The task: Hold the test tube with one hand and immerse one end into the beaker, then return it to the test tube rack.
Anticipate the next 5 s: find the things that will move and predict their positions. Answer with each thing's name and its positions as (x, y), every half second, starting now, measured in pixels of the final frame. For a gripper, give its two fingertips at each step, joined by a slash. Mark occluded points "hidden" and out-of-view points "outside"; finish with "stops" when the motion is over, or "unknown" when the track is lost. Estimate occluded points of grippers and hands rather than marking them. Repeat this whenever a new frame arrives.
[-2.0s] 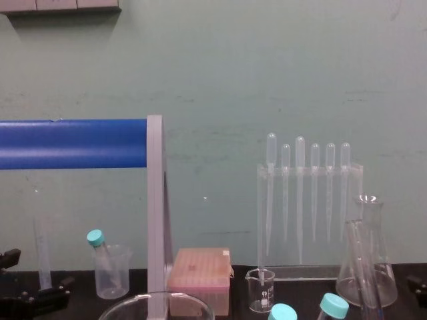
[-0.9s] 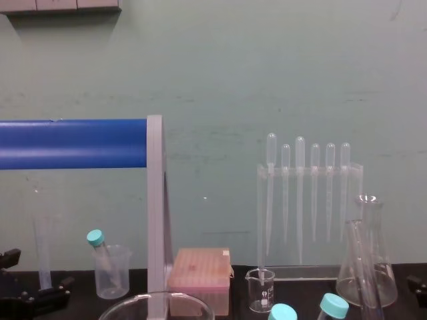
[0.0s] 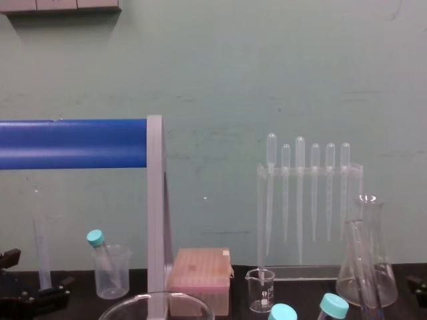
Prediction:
right gripper: (410, 283)/(426, 264) (408, 223)/(426, 204) (386, 171)/(416, 153) (351, 212)/(375, 187) (336, 238)/(361, 211) (335, 248)/(361, 222) (334, 259)/(362, 233) (335, 256)/(359, 234) (337, 254)/(357, 235) (342, 249)/(352, 238) (343, 248)/(352, 238)

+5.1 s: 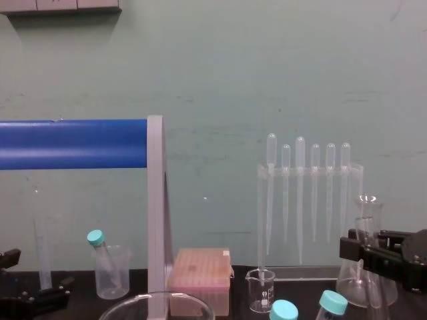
glass test tube: (376, 297) (377, 266) (377, 220) (369, 219) (367, 220) (368, 219) (368, 219) (368, 219) (319, 188) (242, 154) (187, 172)
right gripper: (344, 248)/(352, 238) (348, 209)/(356, 202) (355, 151)/(365, 147) (348, 151)/(357, 147) (346, 153)/(356, 148) (347, 152)/(356, 147) (347, 152)/(356, 147) (347, 152)/(356, 147) (304, 117)/(313, 113) (224, 72)/(231, 69) (163, 84)/(170, 81)

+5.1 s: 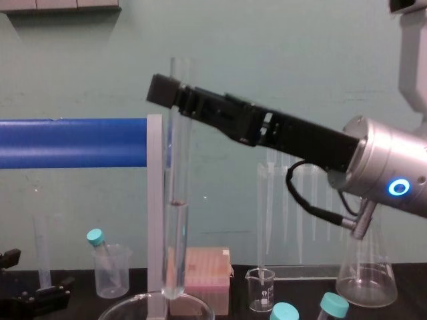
glass test tube: (177, 179) (153, 220) (149, 252) (147, 279) (145, 285) stops
right gripper: (152, 89)/(159, 86) (122, 137)/(129, 133) (115, 176)/(121, 170) (109, 210)/(115, 202) (108, 217)/(115, 209) stops

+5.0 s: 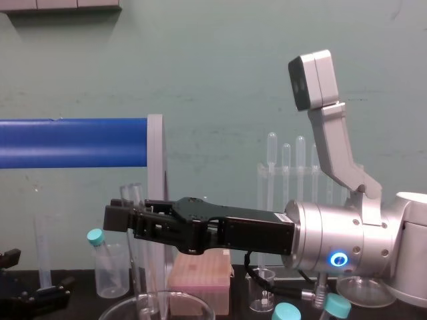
glass test tube: (145, 285) (145, 285) (145, 285) (145, 285) (145, 285) (145, 285) (145, 285) (145, 285) (145, 285) (145, 285) (146, 271)
right gripper: (109, 218)/(115, 210) (109, 218)/(115, 210) (109, 218)/(115, 210) (109, 218)/(115, 210) (109, 218)/(115, 210) (109, 218)/(115, 210) (109, 218)/(115, 210) (109, 218)/(115, 210) (109, 218)/(115, 210) (109, 218)/(115, 210) (111, 202)/(118, 195)

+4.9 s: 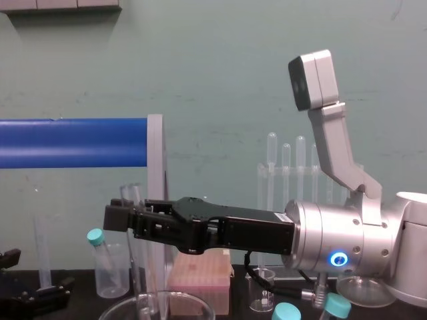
glass test tube: (145, 285) (148, 216) (215, 161) (300, 109) (398, 144) (391, 195) (388, 229) (385, 256) (379, 275) (372, 289) (369, 295)
right gripper: (109, 218)/(115, 210) (120, 139)/(127, 133) (193, 80)/(200, 76) (282, 26)/(290, 23) (382, 58)/(391, 55) (368, 114)/(378, 111) (361, 156)/(370, 152) (355, 189)/(363, 185) (348, 215)/(355, 209) (340, 234)/(347, 227) (336, 239)/(344, 229)

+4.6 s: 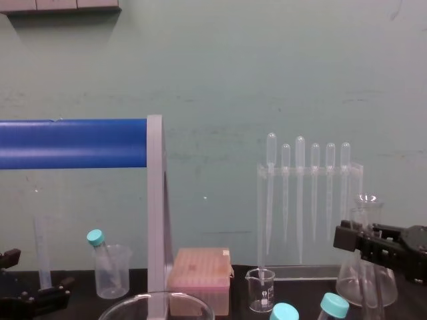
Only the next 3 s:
glass test tube: (370, 291) (369, 296) (368, 300) stops
right gripper: (338, 237)/(345, 231) (335, 239)/(344, 229) (332, 237)/(344, 223) (329, 217)/(345, 202) (358, 208)/(380, 191) (398, 218)/(426, 201) (400, 266)/(426, 248)

